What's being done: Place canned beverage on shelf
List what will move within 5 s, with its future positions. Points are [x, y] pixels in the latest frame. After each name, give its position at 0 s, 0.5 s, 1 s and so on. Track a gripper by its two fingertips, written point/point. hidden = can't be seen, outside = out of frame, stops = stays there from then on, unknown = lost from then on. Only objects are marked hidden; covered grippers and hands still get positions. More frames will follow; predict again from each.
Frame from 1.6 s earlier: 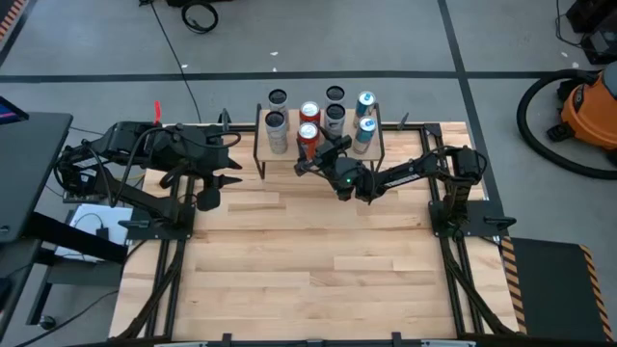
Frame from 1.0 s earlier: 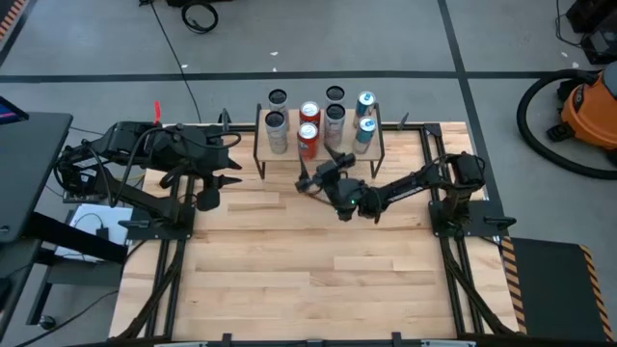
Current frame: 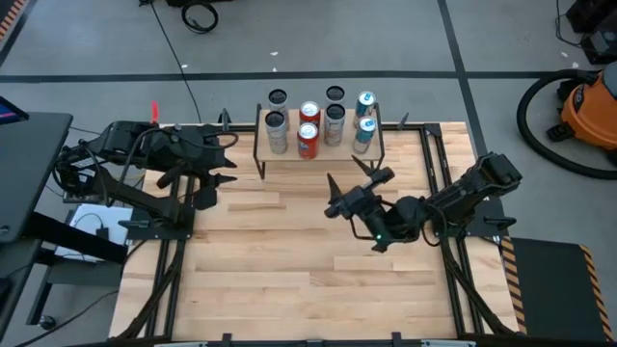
robot's left gripper: [237, 167]/[238, 178] [227, 160]/[228, 171] [222, 157]/[223, 169] stops
robot's right gripper: [328, 173]/[352, 155] [342, 156]/[358, 148] [328, 160]/[328, 160] [308, 158]/[308, 158] [292, 161]/[292, 161] [296, 153]/[296, 153] [302, 150]/[302, 150] [309, 148]/[309, 148] [316, 149]/[316, 149] [307, 150]/[307, 150] [304, 146]/[304, 146]

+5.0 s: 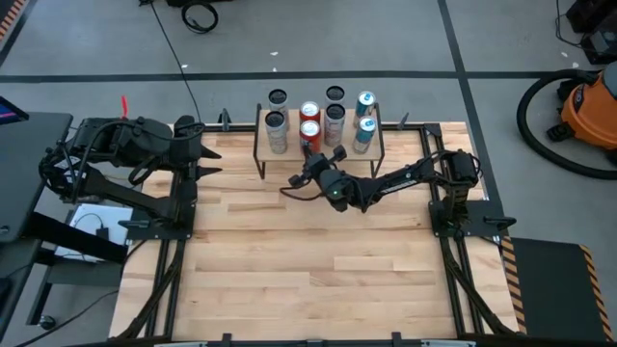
robot's left gripper: [222, 157]/[223, 169] [222, 157]/[223, 169] [222, 157]/[223, 169] [222, 157]/[222, 169] [216, 153]/[217, 164] [186, 148]/[188, 159] [198, 166]/[199, 176] [233, 188]/[233, 197] [243, 197]/[243, 207] [245, 203]/[244, 213] [243, 197]/[242, 207]
robot's right gripper: [304, 146]/[304, 146] [310, 148]/[310, 148] [319, 143]/[319, 143] [321, 143]/[321, 143] [333, 146]/[333, 146] [380, 132]/[380, 132] [417, 145]/[417, 145] [402, 178]/[402, 178] [390, 194]/[391, 193] [388, 194]/[389, 194] [397, 189]/[397, 189]

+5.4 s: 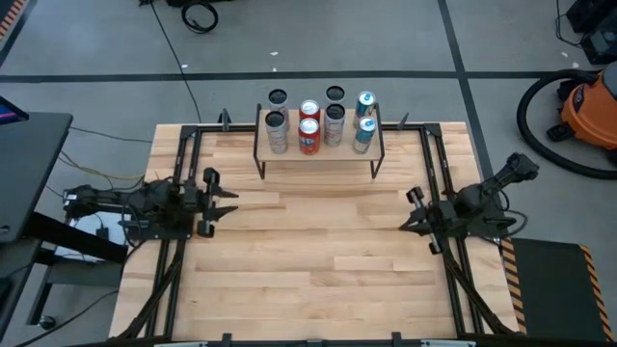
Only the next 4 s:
robot's left gripper: [239, 196]/[239, 207] [241, 209]/[239, 220] stops
robot's right gripper: [400, 227]/[400, 227] [404, 251]/[404, 250] [401, 247]/[401, 247] stops

